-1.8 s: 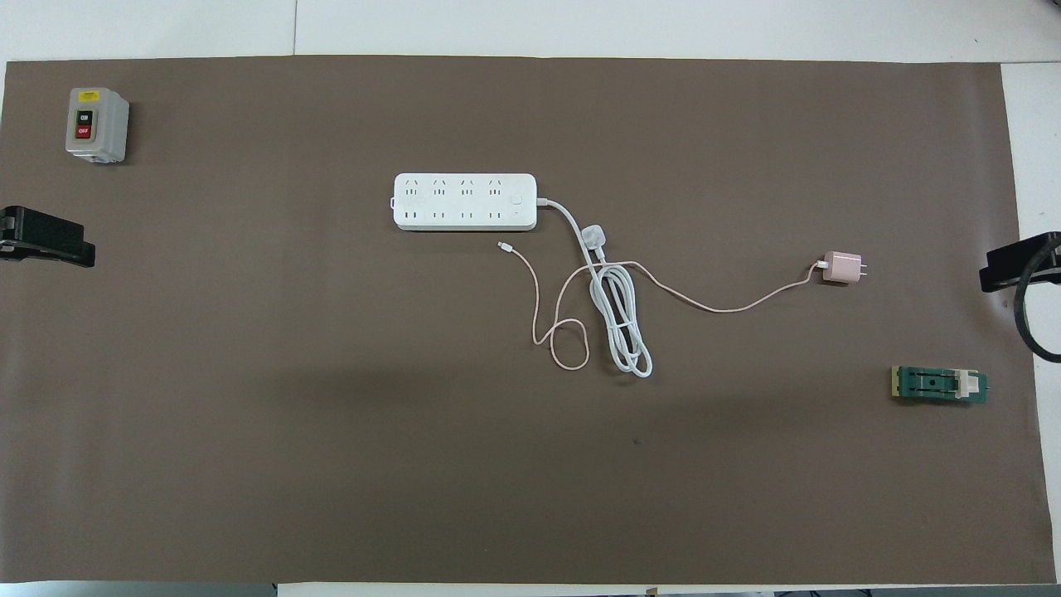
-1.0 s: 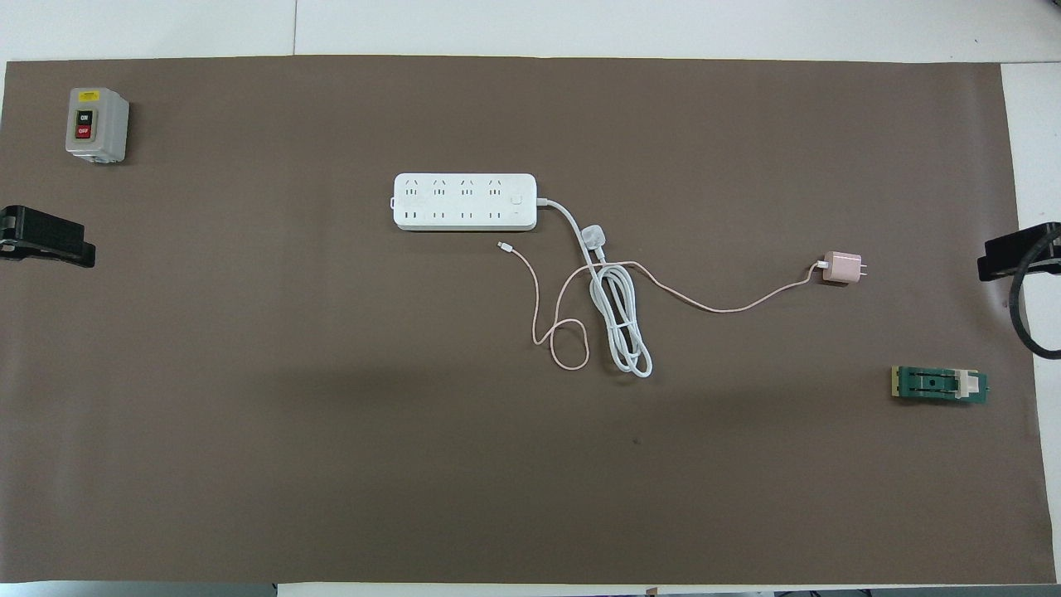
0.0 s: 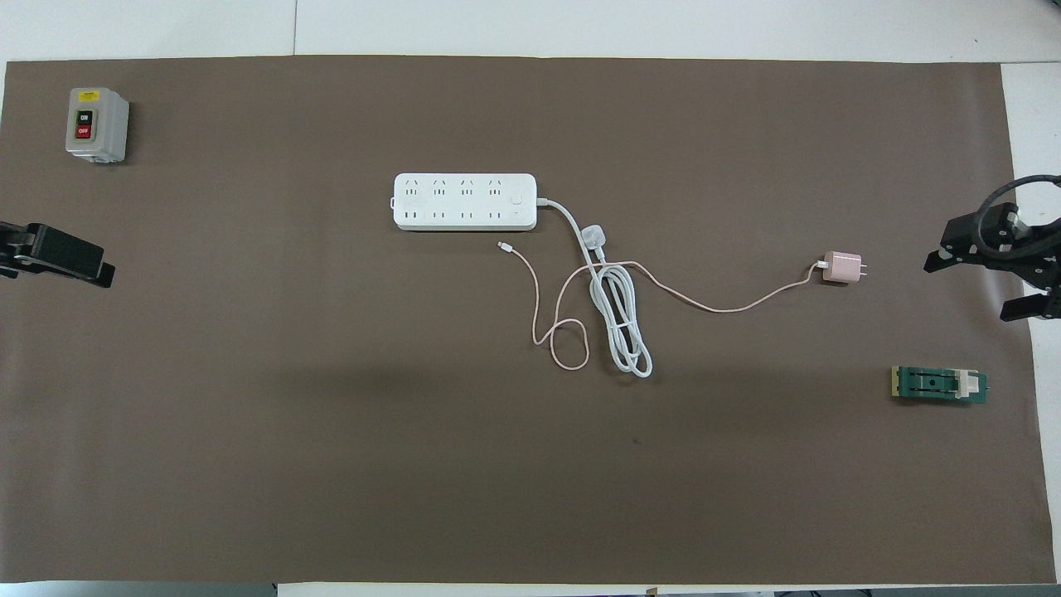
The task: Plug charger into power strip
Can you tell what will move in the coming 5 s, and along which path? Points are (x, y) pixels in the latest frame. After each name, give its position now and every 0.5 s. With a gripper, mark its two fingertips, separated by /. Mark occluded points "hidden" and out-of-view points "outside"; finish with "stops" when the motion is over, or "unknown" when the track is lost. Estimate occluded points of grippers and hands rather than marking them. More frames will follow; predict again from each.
pink charger with cable: (842, 267) (842, 267) (842, 267) (842, 267) (842, 267) (842, 267) (842, 267) (842, 267) (842, 264) (843, 259) (831, 242)
robot's left gripper: (99, 277)/(11, 269) (236, 227)/(178, 228) (323, 147)/(298, 173) (371, 133)/(375, 172) (413, 171)/(424, 203) (456, 201)/(467, 225) (458, 210)/(468, 232) (457, 209)/(466, 230) (448, 205)/(457, 226) (444, 206)/(452, 226) (440, 199)/(448, 219)
robot's right gripper: (1002, 309)/(930, 263) (942, 293)/(913, 225) (893, 281)/(890, 213) (871, 301)/(866, 240) (865, 298)/(862, 240) (857, 291)/(856, 233) (847, 290)/(846, 233) (839, 290)/(839, 233) (837, 287)/(838, 236) (835, 274)/(836, 244) (822, 260)/(823, 229)

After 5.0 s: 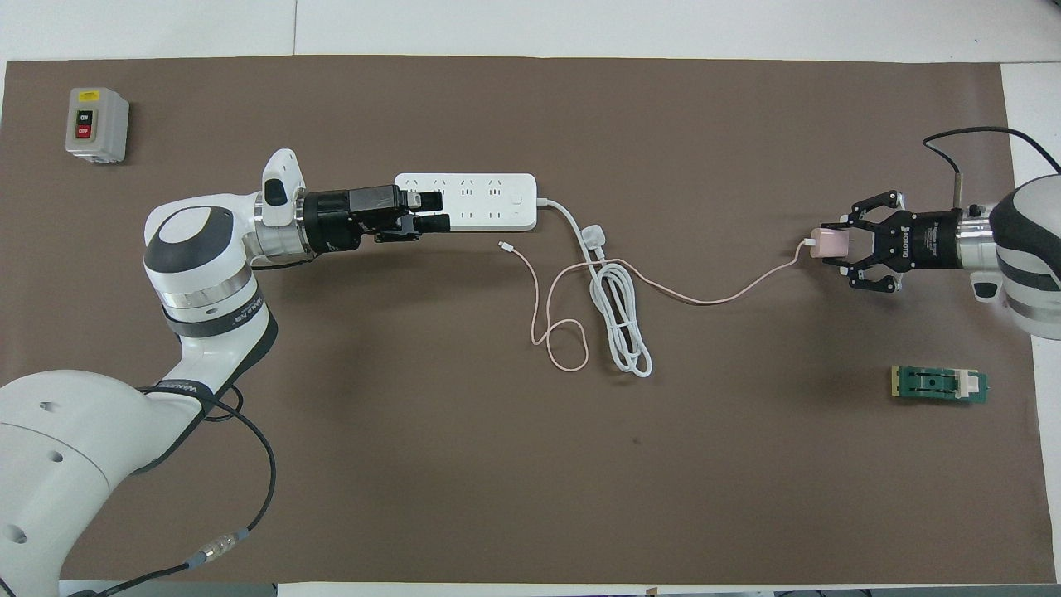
pink charger with cable: (831, 242) (777, 212) (646, 208) (536, 215) (492, 229) (483, 221) (467, 205) stops
robot's left gripper: (440, 199)/(448, 219) (420, 186)/(427, 206) (422, 189)/(431, 209) (435, 185)/(447, 206) (439, 184)/(450, 205) (439, 200)/(449, 218) (450, 208)/(457, 225) (456, 210)/(461, 224) (457, 207)/(461, 219) stops
robot's right gripper: (822, 260)/(823, 229) (736, 225)/(733, 190) (629, 221)/(624, 184) (518, 238)/(515, 200) (490, 254)/(487, 216) (479, 235)/(476, 197) (467, 226)/(463, 189) stops

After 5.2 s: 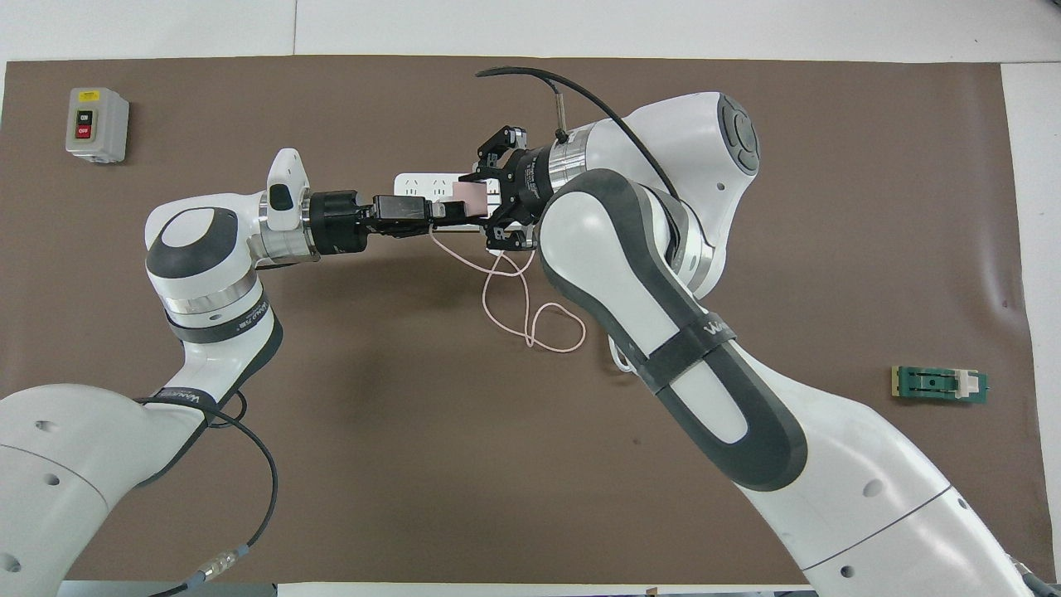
pink charger with cable: (471, 199) (416, 187) (325, 191) (223, 204) (146, 202) (148, 226) (262, 186) (348, 189) hidden hidden hidden
robot's left gripper: (462, 207)/(463, 212) (407, 193)/(406, 196) (281, 211)/(276, 216) (195, 213)/(181, 219) (142, 208)/(122, 219) (136, 231)/(112, 243) (278, 179)/(263, 199) (367, 173)/(364, 194) (408, 183)/(408, 203) stops
robot's right gripper: (471, 225)/(467, 177) (511, 208)/(511, 138) (629, 185)/(626, 109) (719, 210)/(692, 138) (844, 224)/(782, 182) (982, 247)/(899, 239) (1054, 305)/(957, 313) outside/(968, 326) outside/(979, 316) stops

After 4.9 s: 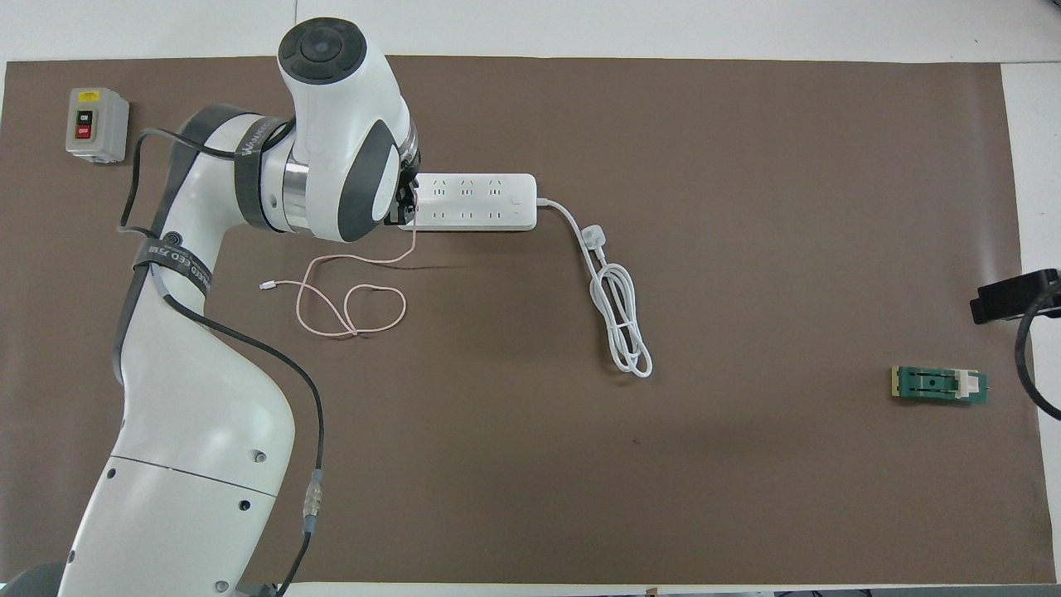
robot's left gripper: (411, 186)/(411, 206) (410, 190)/(409, 209) (414, 191)/(414, 210) (416, 193)/(415, 212) (416, 198)/(416, 216) (417, 198)/(416, 217) (418, 199)/(417, 218) (391, 167)/(390, 216) (292, 131)/(262, 195) (88, 145)/(20, 199) outside

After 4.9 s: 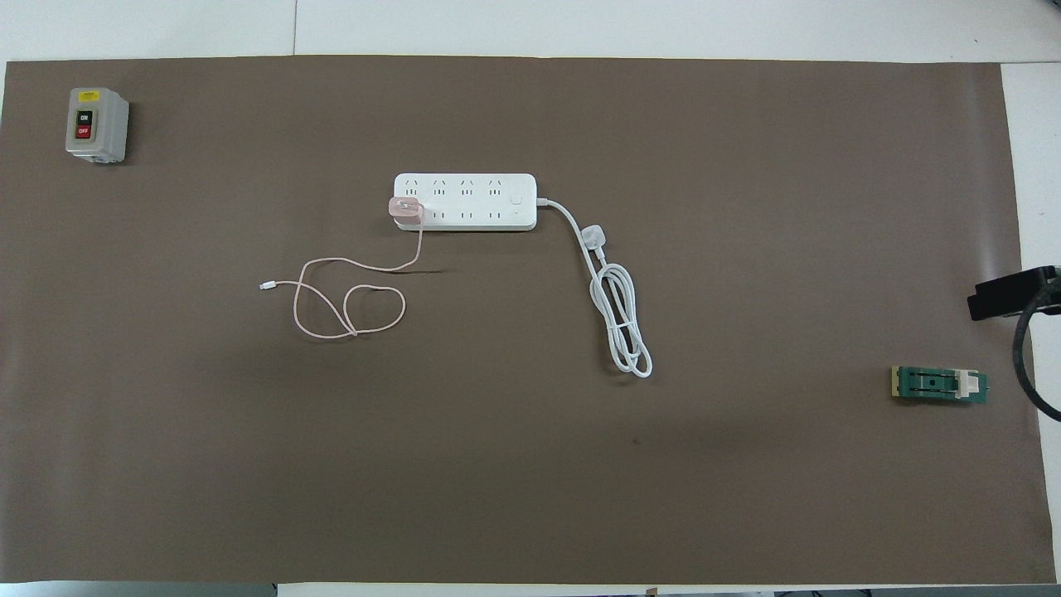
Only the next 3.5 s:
robot's left gripper: outside outside (70, 221)/outside (123, 265)/(28, 276) (139, 266)/(48, 273) stops

